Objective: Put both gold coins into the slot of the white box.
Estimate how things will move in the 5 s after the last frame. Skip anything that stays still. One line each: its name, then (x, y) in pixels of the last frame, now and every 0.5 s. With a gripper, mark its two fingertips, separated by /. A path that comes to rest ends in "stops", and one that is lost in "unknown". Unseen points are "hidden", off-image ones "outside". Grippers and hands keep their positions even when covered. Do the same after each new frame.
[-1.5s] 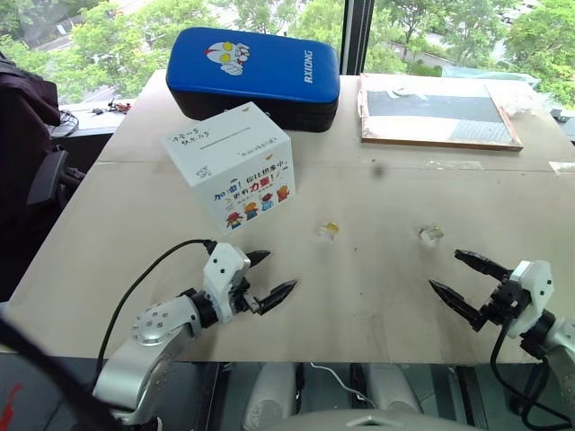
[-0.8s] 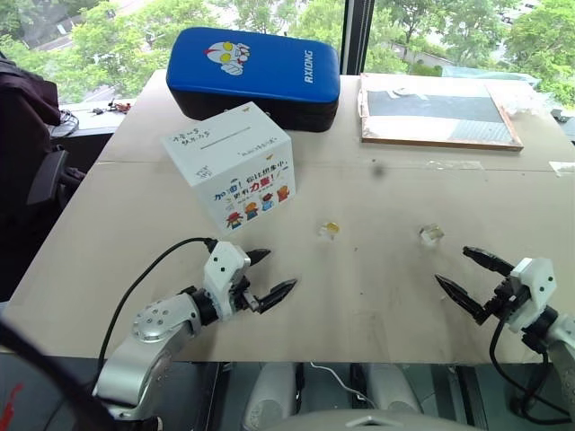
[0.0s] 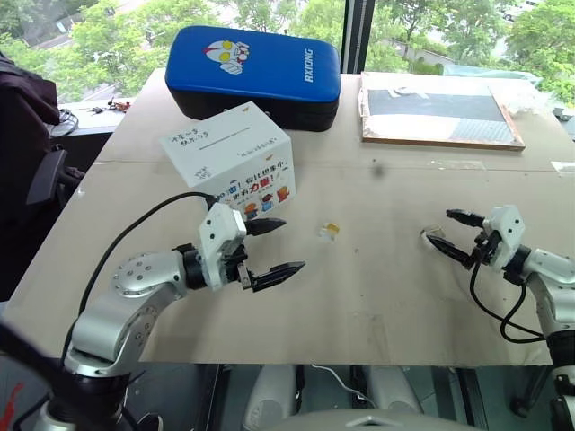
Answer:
gold coin: (434, 233) (412, 208) (391, 184) (361, 155) (341, 156) (342, 154) (344, 157) (342, 164) stops
left gripper: (287, 222)/(305, 263) (296, 207)/(318, 237) (306, 192)/(330, 210) (318, 154)/(323, 150) (336, 163)/(342, 161) (334, 163)/(339, 161) (334, 163)/(339, 162) (333, 171)/(339, 169) (332, 173)/(338, 171) (331, 174)/(337, 174) (331, 175)/(336, 176)
right gripper: (425, 235)/(446, 213) (405, 209)/(418, 196) (385, 183)/(390, 179) (356, 153)/(361, 151) (336, 154)/(342, 153) (337, 151)/(343, 150) (339, 154)/(345, 153) (336, 162)/(343, 160) (334, 165)/(342, 163) (333, 167)/(344, 164) (330, 169)/(347, 164)

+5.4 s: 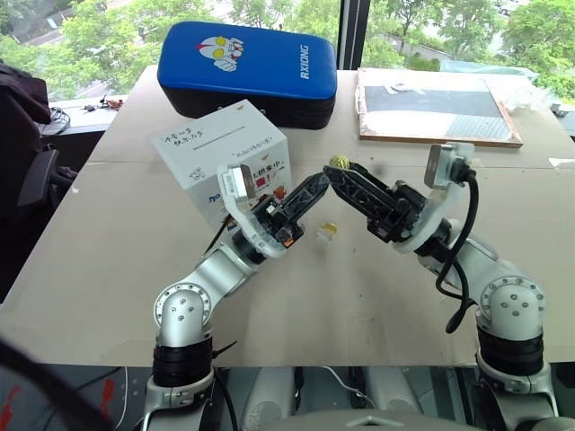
gold coin: (340, 163) (290, 282) hidden hidden hidden (252, 228) (252, 228) (256, 227) (270, 225) (312, 189) (334, 195)
left gripper: (324, 173)/(331, 176) (327, 164)/(335, 162) (321, 167)/(327, 164) (316, 168)/(320, 166) (283, 192)/(290, 192) (252, 219)/(282, 216) (244, 229)/(271, 231) (252, 225)/(267, 225) (269, 223)/(279, 224) (311, 187)/(320, 187) (334, 193)/(339, 193)
right gripper: (323, 168)/(349, 163) (324, 171)/(333, 166) (336, 172)/(347, 169) (344, 172)/(357, 171) (366, 179)/(383, 175) (369, 196)/(388, 180) (367, 212)/(386, 187) (365, 217)/(385, 192) (365, 218)/(385, 194) (358, 217)/(381, 191) (347, 223)/(369, 177)

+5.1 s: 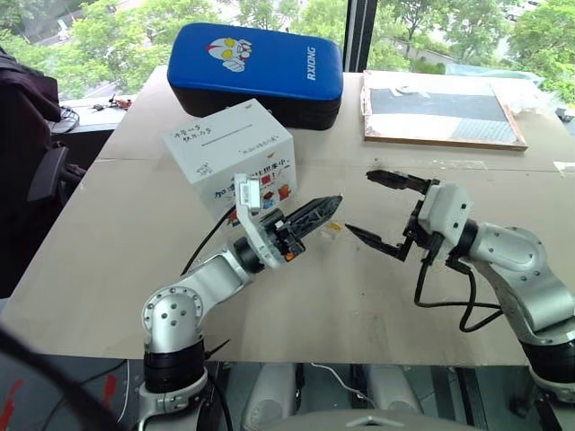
gold coin: (337, 198) (340, 224) (338, 228) (338, 231) (337, 231) (338, 228) (342, 222) (338, 219) (336, 225) (333, 231) (334, 233)
left gripper: (338, 197)/(342, 197) (341, 223)/(346, 227) (339, 227)/(345, 233) (339, 230)/(345, 237) (338, 231)/(344, 239) (337, 224)/(346, 235) (310, 204)/(327, 233) (323, 211)/(337, 238) (329, 214)/(337, 237) (334, 218)/(338, 237) (333, 226)/(334, 233)
right gripper: (344, 224)/(366, 174) (342, 249)/(348, 193) (343, 224)/(343, 217) (340, 242)/(339, 211) (334, 237)/(333, 232) (336, 235)/(335, 230) (344, 224)/(346, 218) (339, 224)/(343, 217) (337, 232)/(341, 224) (335, 240)/(340, 231) (333, 241)/(339, 231)

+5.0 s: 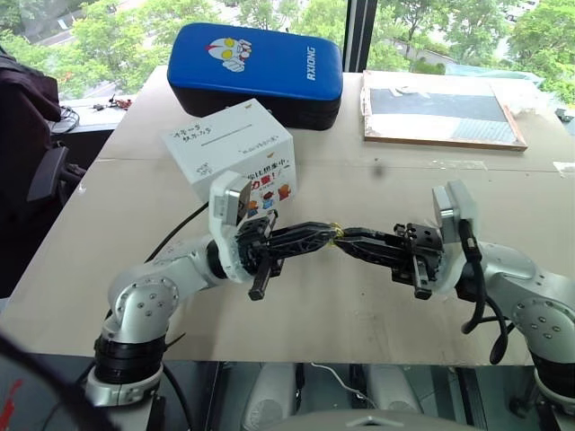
gold coin: (334, 233) (336, 215) (245, 117) (224, 136) (217, 134) hidden hidden hidden hidden hidden hidden
gold coin: (333, 227) (333, 227) (328, 227) (328, 227) (328, 227) (328, 227) (328, 227) (327, 223) (326, 220) (317, 190) (305, 145)
left gripper: (333, 226)/(334, 233) (336, 208)/(337, 212) (248, 109)/(251, 113) (226, 128)/(228, 132) (217, 128)/(219, 132) (230, 117)/(235, 148) (259, 161)/(258, 208) (262, 182)/(269, 224) (265, 203)/(280, 240) (275, 182)/(289, 205) (283, 136)/(287, 131)
right gripper: (333, 241)/(339, 231) (333, 252)/(341, 214) (347, 176)/(368, 145) (338, 184)/(359, 151) (336, 185)/(358, 153) (331, 212)/(351, 184) (328, 230)/(344, 206) (326, 226)/(337, 210) (325, 222)/(330, 214) (316, 192)/(320, 187) (305, 147)/(311, 144)

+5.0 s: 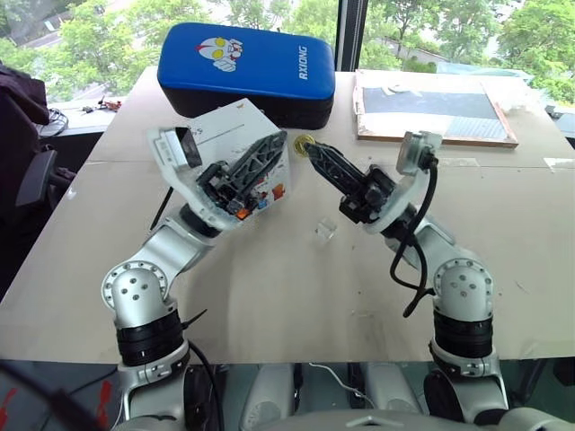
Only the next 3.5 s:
gold coin: (305, 145) (302, 149) (294, 149) (261, 141) (228, 133) (208, 136) (210, 136) hidden
left gripper: (283, 136)/(287, 131) (294, 141)/(299, 137) (286, 132)/(291, 126) (258, 127)/(262, 126) (230, 123)/(233, 125) (213, 127)/(215, 131) (220, 119)/(224, 128) (239, 84)/(250, 112)
right gripper: (305, 147)/(311, 144) (301, 148)/(308, 145) (302, 153)/(310, 149) (309, 166)/(321, 152) (316, 179)/(332, 155) (327, 177)/(347, 148) (333, 178)/(353, 150) (348, 188)/(367, 162)

